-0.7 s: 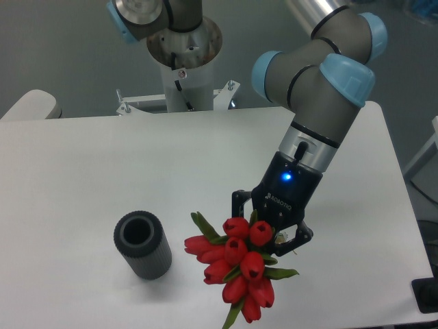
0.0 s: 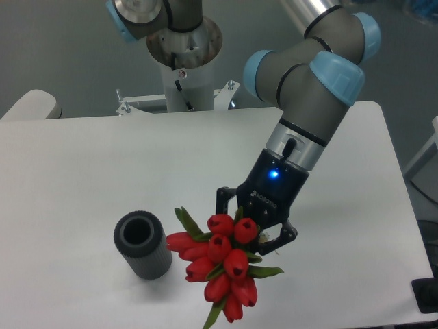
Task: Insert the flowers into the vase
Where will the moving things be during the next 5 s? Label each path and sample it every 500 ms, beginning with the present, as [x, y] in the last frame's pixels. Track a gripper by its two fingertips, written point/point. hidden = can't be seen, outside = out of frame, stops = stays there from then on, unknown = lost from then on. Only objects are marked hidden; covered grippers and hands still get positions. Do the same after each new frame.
red tulip bouquet: [226, 260] [191, 252] [157, 244] [127, 232] [108, 213] [92, 202] [81, 199] [80, 206] [89, 217] [97, 223] [110, 229]
gripper: [235, 268]/[221, 259] [197, 273]/[182, 263] [167, 266]/[152, 255] [135, 250]/[121, 237] [114, 229]/[102, 214] [99, 228]/[89, 213] [91, 220]/[81, 205] [86, 225]/[77, 211] [99, 239]/[92, 226] [104, 239]/[97, 226] [115, 246]/[108, 233]

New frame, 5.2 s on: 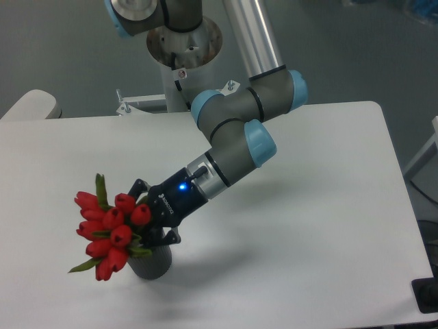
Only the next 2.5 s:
red tulip bouquet: [115, 232] [125, 234] stops
gripper: [121, 247]/[113, 232] [140, 256]/[119, 222] [162, 257]/[137, 221] [195, 253]/[166, 218] [272, 254]/[233, 224] [348, 244]/[302, 223]

